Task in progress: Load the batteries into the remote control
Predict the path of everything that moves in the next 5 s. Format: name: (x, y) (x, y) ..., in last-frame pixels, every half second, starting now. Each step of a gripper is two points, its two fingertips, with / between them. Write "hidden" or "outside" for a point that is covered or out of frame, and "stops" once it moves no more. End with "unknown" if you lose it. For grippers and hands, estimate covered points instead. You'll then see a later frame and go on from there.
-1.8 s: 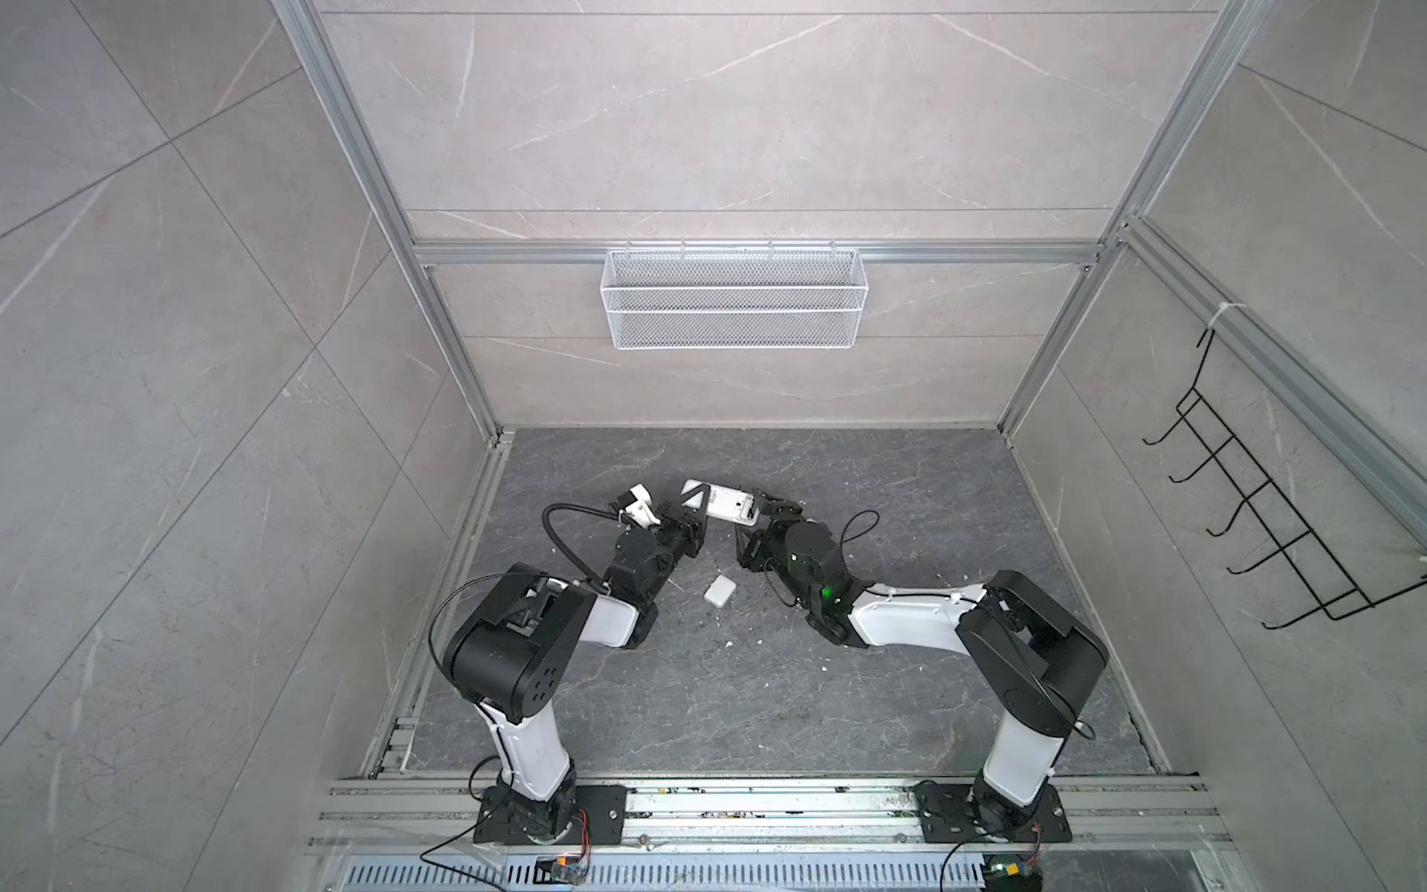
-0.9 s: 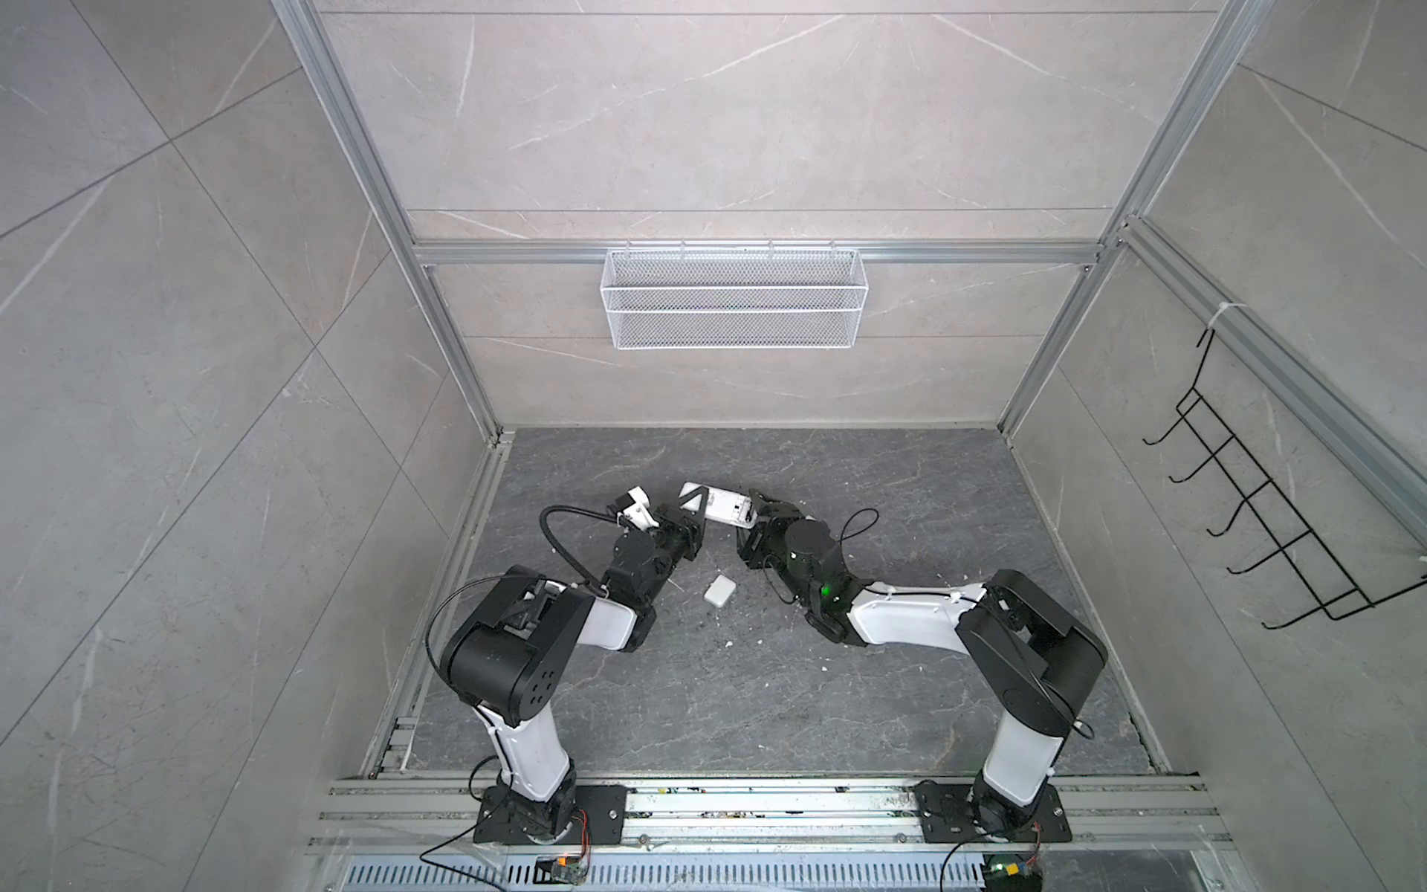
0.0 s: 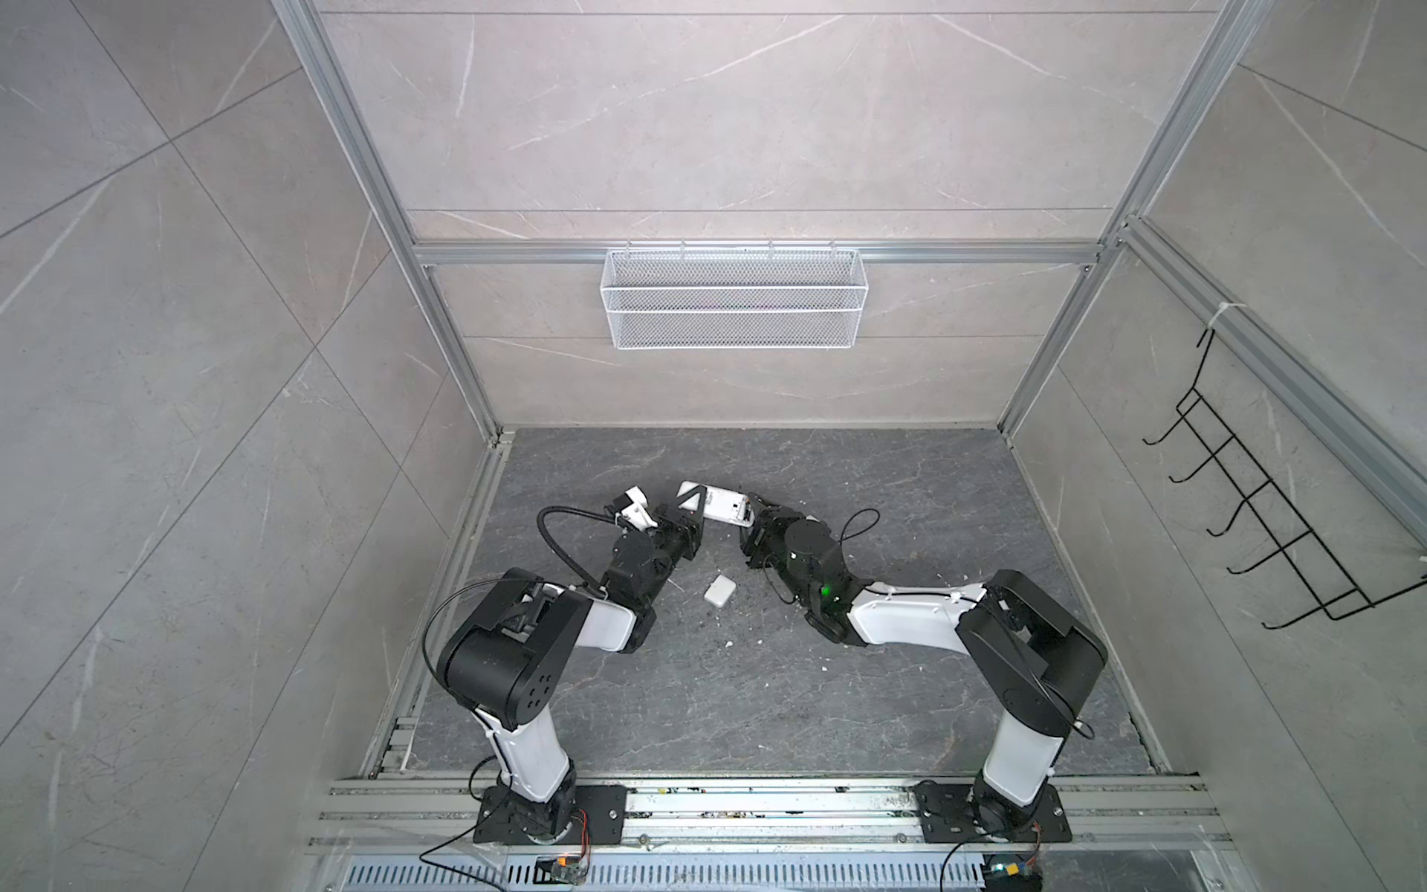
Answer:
white remote control: (716, 504) (716, 504) (711, 502) (707, 501) (702, 500) (708, 501) (711, 498) (711, 496) (712, 494) (708, 495) (686, 516)
small black battery: (740, 508) (742, 506) (739, 503) (735, 500) (731, 497) (735, 501) (738, 498) (738, 497) (739, 496) (734, 497) (712, 522)
robot's left gripper: (704, 494)/(704, 488) (704, 494)/(704, 488) (705, 494)/(704, 488) (704, 494)/(704, 488) (692, 492)/(690, 486) (697, 492)/(696, 486) (699, 487)/(697, 481) (702, 485)/(700, 479) (702, 482)/(700, 476) (704, 483)/(703, 477) (656, 505)/(655, 499)
robot's right gripper: (750, 494)/(741, 512) (752, 489)/(739, 519) (743, 492)/(735, 513) (745, 492)/(737, 514) (762, 457)/(778, 494) (733, 491)/(753, 513) (736, 492)/(746, 506) (738, 494)/(743, 501) (734, 486)/(746, 502) (740, 492)/(747, 501) (781, 504)/(811, 513)

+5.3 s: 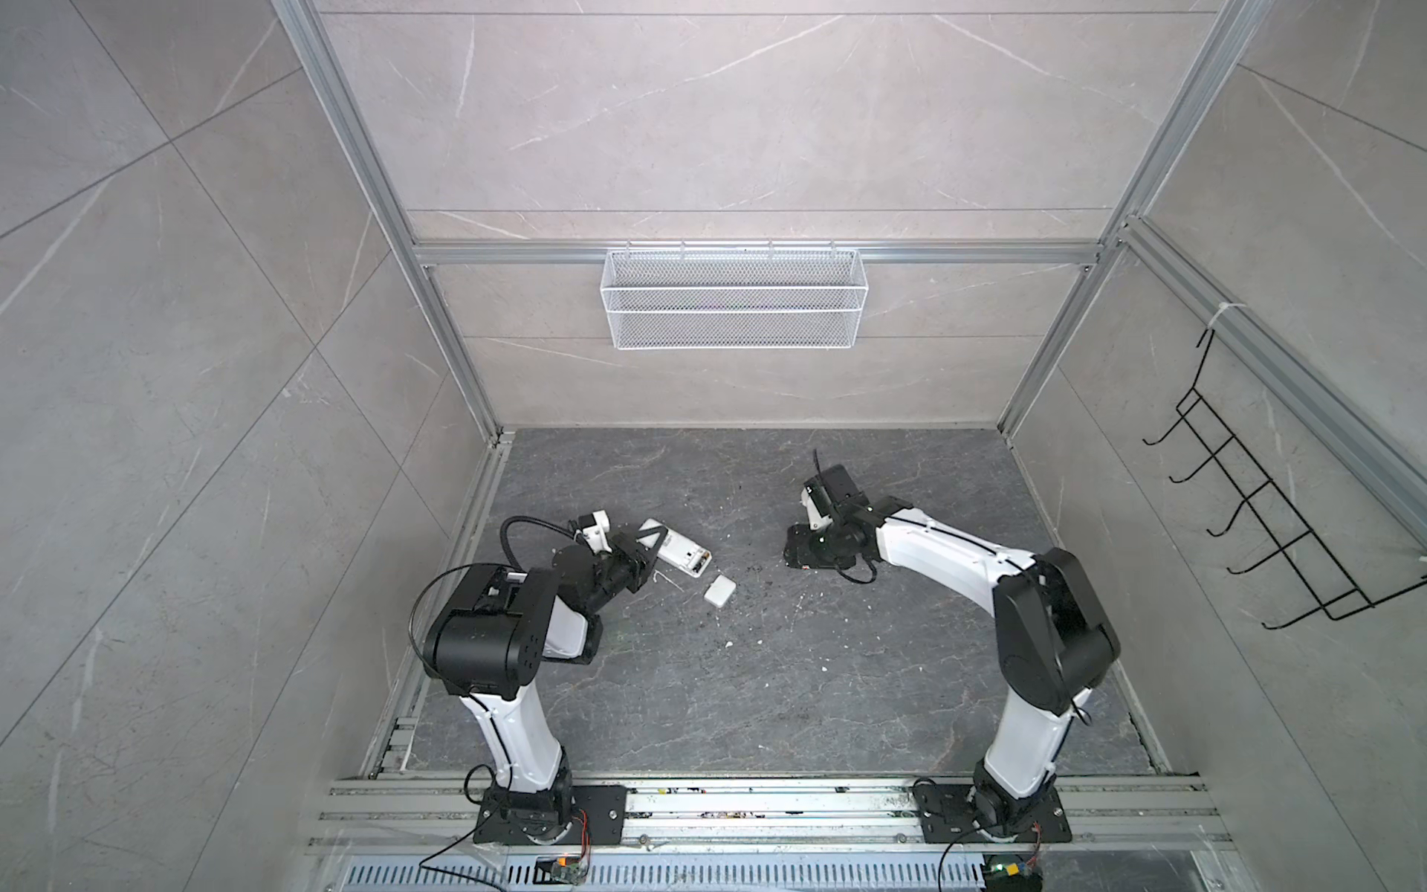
white remote control: (676, 549) (682, 564) (682, 564) (682, 564) (682, 564) (682, 564) (682, 564) (682, 564) (682, 564) (685, 562) (709, 552)
small black battery: (700, 557) (707, 578) (707, 578) (707, 578) (707, 578) (707, 578) (707, 578) (707, 578) (707, 578) (709, 576) (731, 565)
robot's left gripper: (665, 536)/(665, 530) (673, 550)/(675, 546) (673, 551)/(675, 546) (673, 551)/(675, 546) (674, 551)/(675, 546) (674, 551)/(676, 547) (675, 552)/(676, 547) (675, 552)/(676, 547) (675, 552)/(677, 547) (676, 553)/(677, 548) (704, 538)/(705, 533)

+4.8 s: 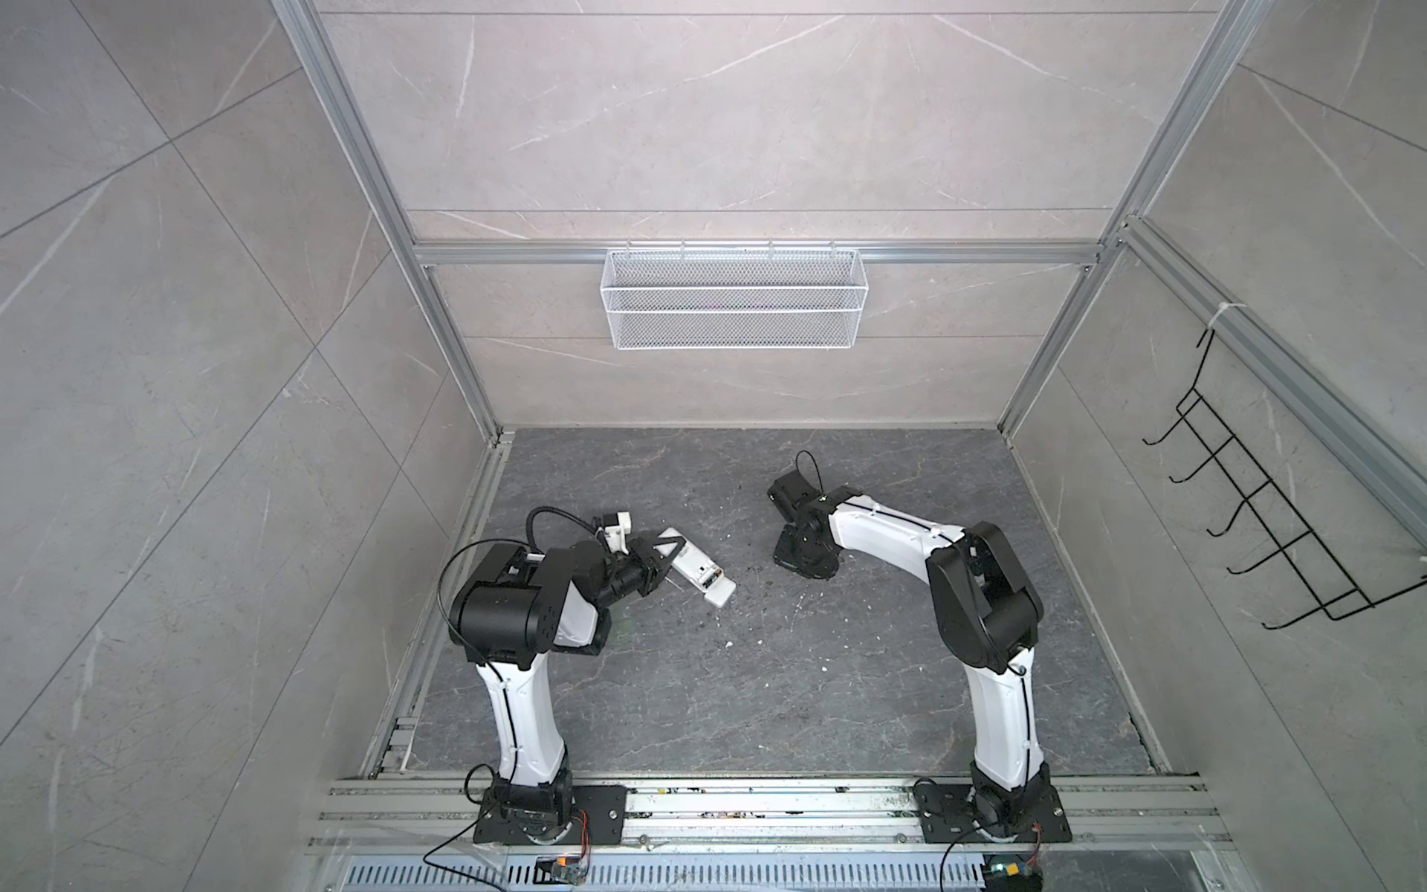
white remote control: (689, 560) (725, 544) (735, 538) stops
small black battery: (711, 573) (747, 558) (756, 553) (763, 549) (763, 549) hidden hidden hidden hidden (760, 540) (758, 544)
robot's left gripper: (684, 547)/(685, 542) (733, 529)/(735, 525) (740, 520)/(742, 516) (738, 519)/(740, 515) (740, 520)/(741, 516) (742, 519)/(743, 514) (743, 517)/(744, 513) (743, 517)/(744, 512) (742, 517)/(743, 512) (736, 514)/(737, 508) (731, 521)/(731, 515)
robot's right gripper: (795, 567)/(799, 569) (774, 540)/(777, 543) (763, 545)/(765, 548) (761, 550)/(763, 554) (759, 546)/(760, 550) (756, 548)/(758, 552) (757, 551)/(758, 554) (756, 549)/(758, 554) (754, 542)/(758, 555) (755, 544)/(761, 558) (746, 518)/(784, 524)

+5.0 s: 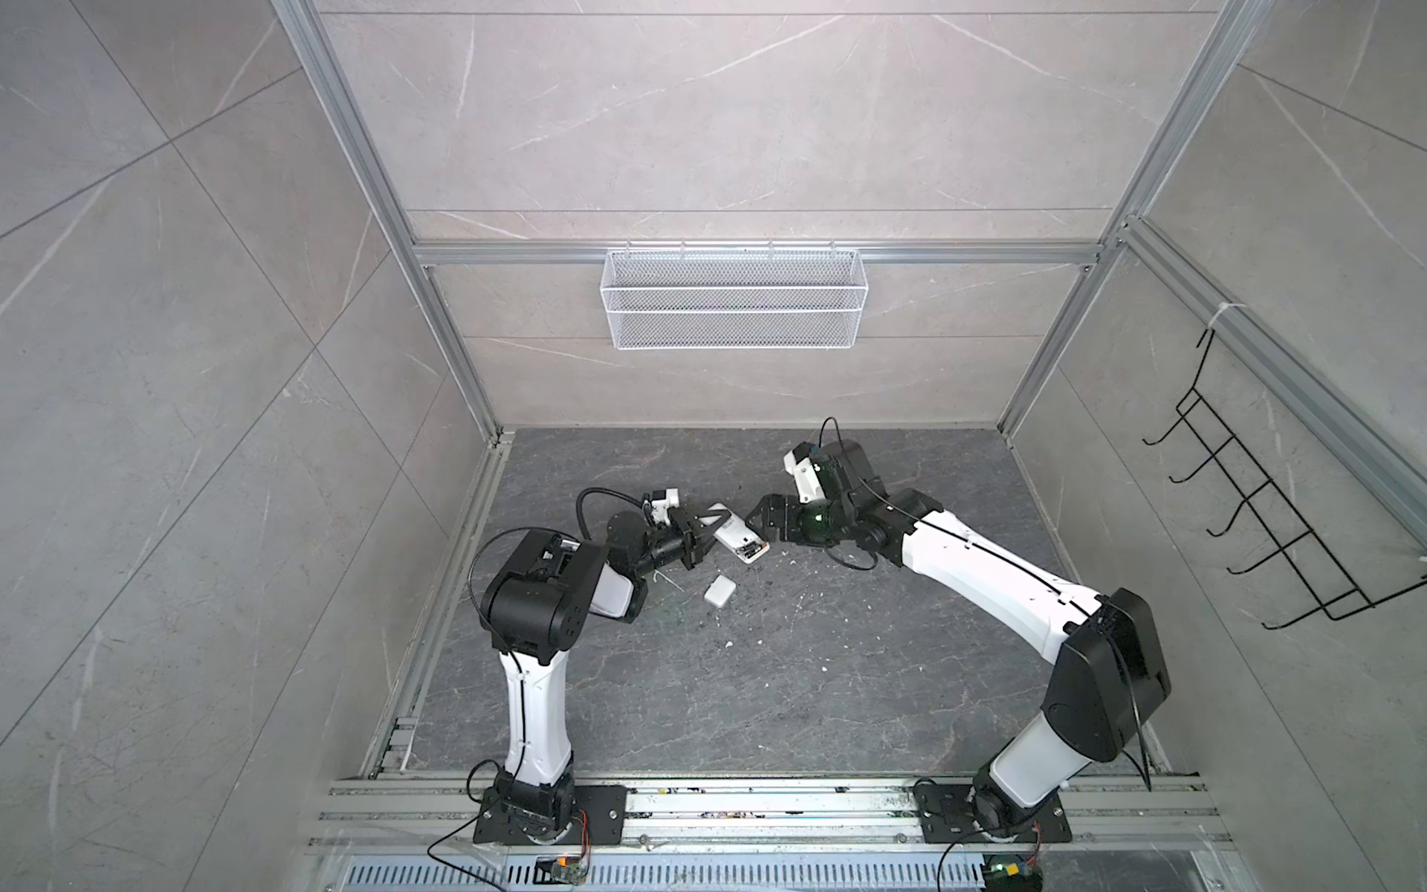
robot's right gripper: (746, 522)/(785, 526) (730, 550)/(770, 542) (730, 553)/(769, 543) (730, 555)/(764, 546) (731, 552)/(760, 544) (726, 553)/(761, 546) (728, 539)/(766, 537) (776, 528)/(800, 552) (764, 524)/(775, 548) (758, 520)/(762, 535) (757, 519)/(760, 530)

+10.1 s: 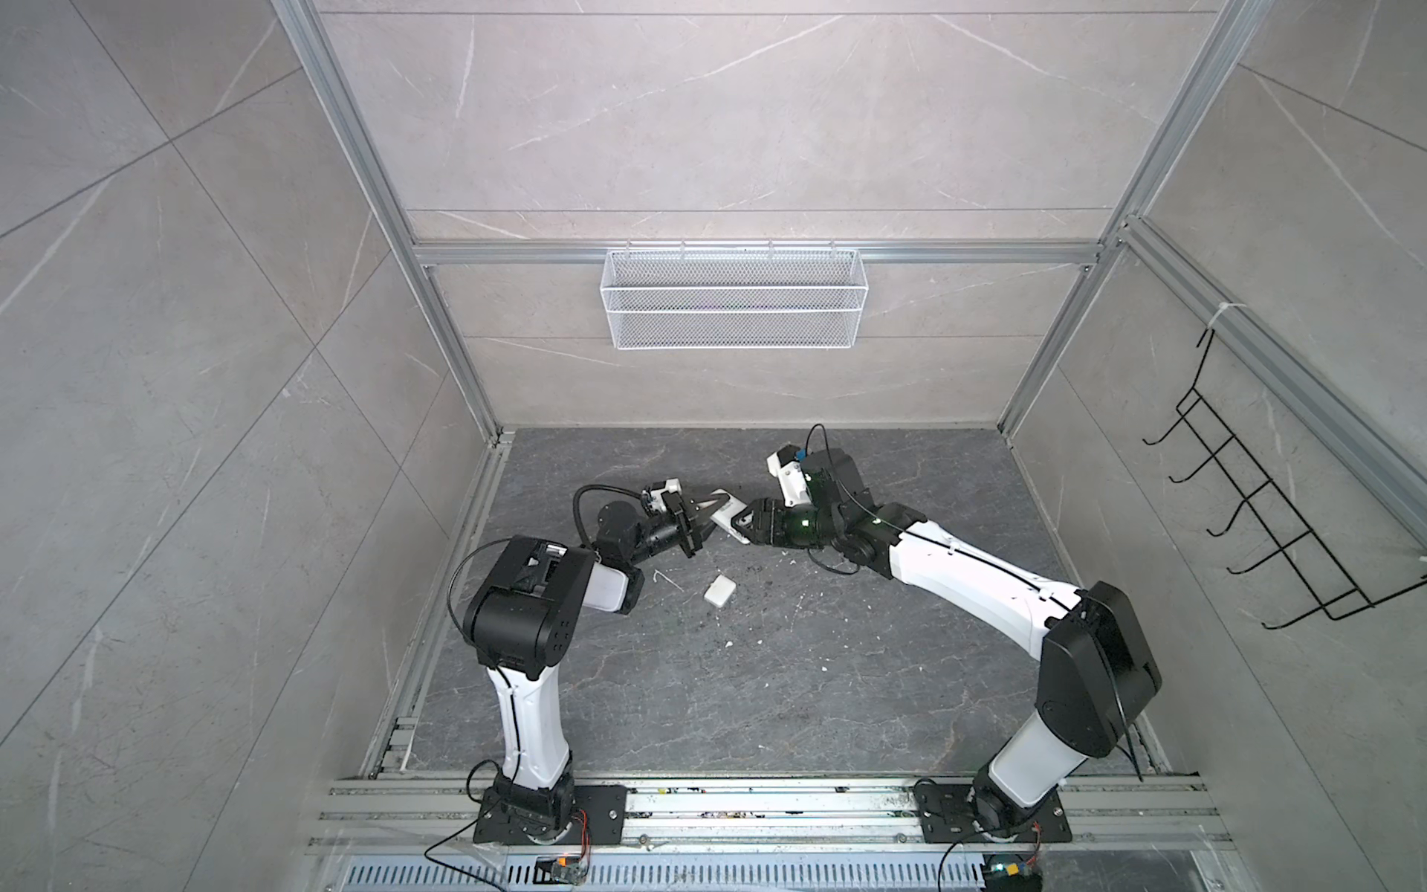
white remote control: (734, 517) (736, 508) (736, 506) (736, 504) (738, 502) (738, 502) (740, 502) (721, 505) (667, 543) (639, 564) (631, 566)
small black battery: hidden (756, 520) (756, 515) hidden hidden hidden hidden (738, 517) (689, 549) (661, 567) (653, 569)
small black battery: hidden (751, 524) (751, 522) (751, 520) hidden hidden hidden (734, 522) (686, 554) (659, 574) (651, 575)
robot's left gripper: (732, 506)/(730, 498) (730, 496)/(728, 489) (729, 494)/(727, 487) (731, 493)/(729, 486) (733, 489)/(731, 482) (734, 490)/(732, 483) (734, 490)/(732, 483) (722, 491)/(720, 484) (653, 537)/(652, 530) (624, 559)/(623, 552) (621, 559)/(620, 552)
robot's right gripper: (732, 522)/(756, 526) (756, 514)/(768, 536) (751, 510)/(755, 523) (748, 512)/(749, 519) (743, 506)/(747, 519) (741, 506)/(745, 516) (745, 510)/(748, 519) (741, 511)/(752, 532) (726, 540)/(760, 541) (704, 582)/(739, 574) (695, 593)/(728, 583)

